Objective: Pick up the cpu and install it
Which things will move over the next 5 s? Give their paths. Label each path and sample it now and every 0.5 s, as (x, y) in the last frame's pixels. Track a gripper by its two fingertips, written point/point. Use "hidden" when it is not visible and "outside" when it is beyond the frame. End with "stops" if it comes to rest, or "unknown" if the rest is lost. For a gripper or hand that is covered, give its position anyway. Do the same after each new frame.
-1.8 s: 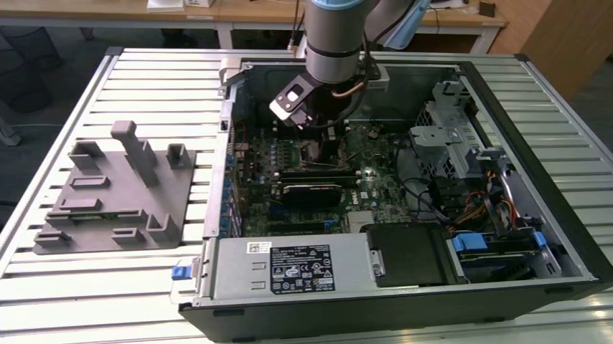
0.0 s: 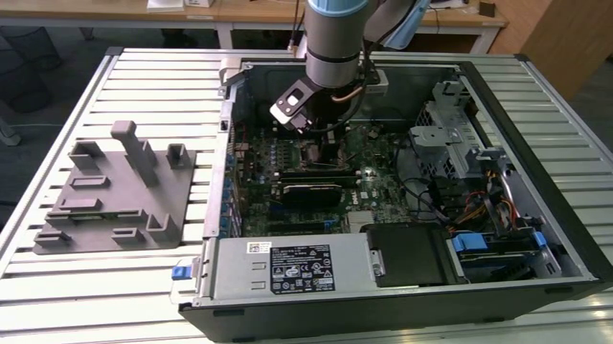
gripper: (322, 167)/(320, 151) (323, 167)/(320, 150) (323, 168)/(320, 149) (323, 166)/(320, 147) (323, 164)/(320, 145) (322, 159)/(321, 149) (322, 155)/(322, 152) (322, 152)/(322, 152) stops

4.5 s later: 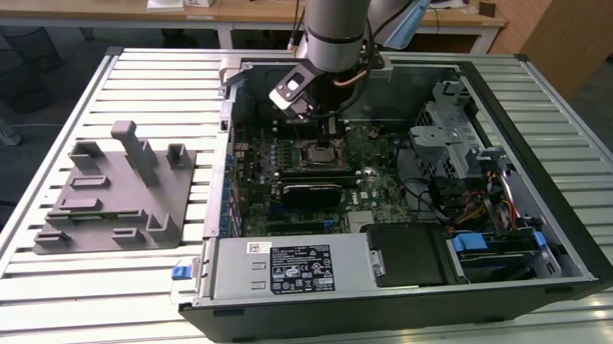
gripper: (322, 150)/(322, 150) (322, 149)/(322, 149) (323, 147)/(322, 147) (323, 146)/(323, 145) (323, 142)/(323, 142) (323, 139)/(323, 138) (323, 139)/(323, 139) (325, 139)/(324, 139) (332, 139)/(332, 138) (333, 134)/(333, 133) (339, 133)/(339, 133)

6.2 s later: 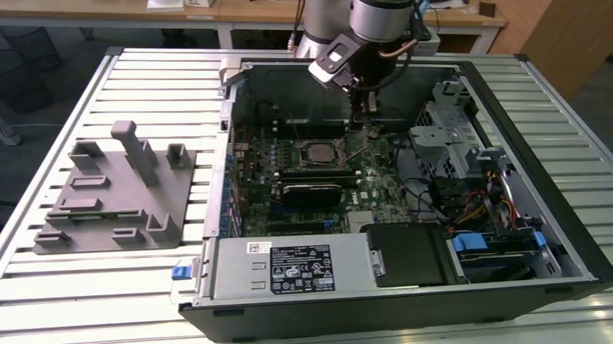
gripper: (354, 133)/(354, 133) (359, 133)/(359, 133) (364, 134)/(364, 133) (368, 134)/(368, 133) (370, 134)/(370, 134) (373, 135)/(373, 135) (374, 136)/(374, 136) (374, 138)/(374, 138) (373, 140)/(373, 140) (372, 142)/(372, 142) (367, 142)/(367, 142)

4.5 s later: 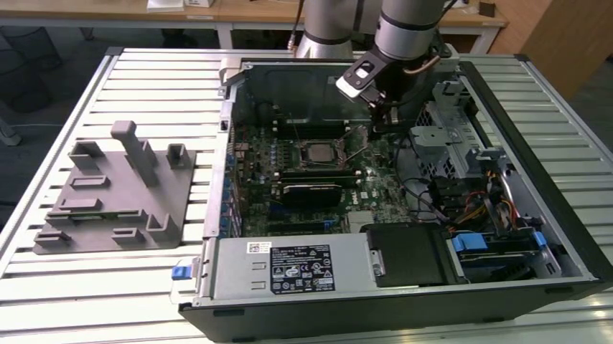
metal CPU socket retention frame: (352, 143) (351, 143) (350, 142) (348, 141) (347, 141) (347, 140) (346, 140) (345, 140) (344, 140) stops
gripper: (372, 142)/(372, 142) (367, 142)/(367, 142) (364, 142)/(364, 142) (361, 142)/(361, 142) (361, 142)/(361, 142) (360, 142)/(360, 142) (360, 142)/(359, 142) (358, 142)/(358, 142) (356, 143)/(356, 142) (353, 143)/(353, 142) (351, 143)/(351, 142)

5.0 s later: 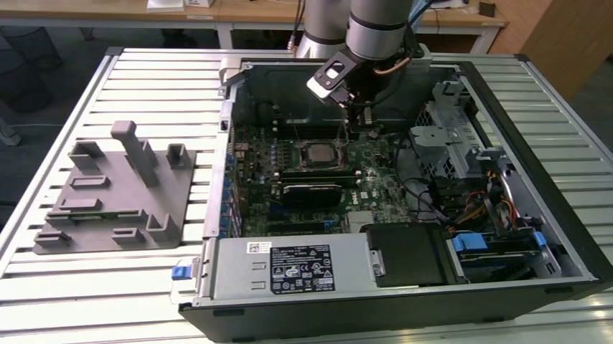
metal CPU socket retention frame: (340, 140) (338, 140) (331, 145) (322, 153) stops
gripper: (351, 143)/(351, 142) (348, 143)/(348, 142) (345, 143)/(345, 143) (343, 143)/(342, 143) (340, 143)/(340, 143) (334, 145)/(334, 145) (330, 146)/(330, 146) (324, 148)/(324, 148) (319, 151)/(319, 150) (315, 153)/(315, 152) (313, 155)/(313, 155)

